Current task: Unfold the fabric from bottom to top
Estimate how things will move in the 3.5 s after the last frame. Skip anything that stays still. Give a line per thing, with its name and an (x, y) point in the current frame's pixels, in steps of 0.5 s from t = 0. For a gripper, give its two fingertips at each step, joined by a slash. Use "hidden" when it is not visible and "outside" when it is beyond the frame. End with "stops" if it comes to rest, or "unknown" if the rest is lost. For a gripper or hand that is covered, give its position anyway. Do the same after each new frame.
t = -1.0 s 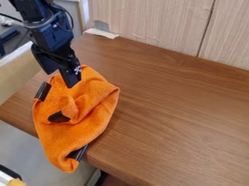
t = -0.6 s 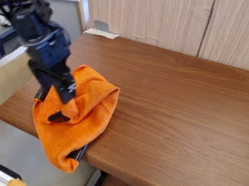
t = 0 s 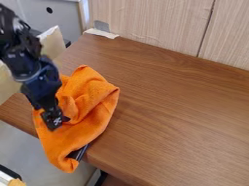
orange cloth: (74, 113) (74, 113) (75, 113) (75, 113) (79, 108) (86, 101) (92, 95) (94, 95)
robot gripper: (38, 109)/(54, 129) (45, 115)/(58, 134) (50, 117)/(59, 129) (54, 119)/(61, 124) (77, 85)/(82, 88) (103, 49)/(107, 50) (115, 46)/(122, 49) (116, 52)/(129, 61)

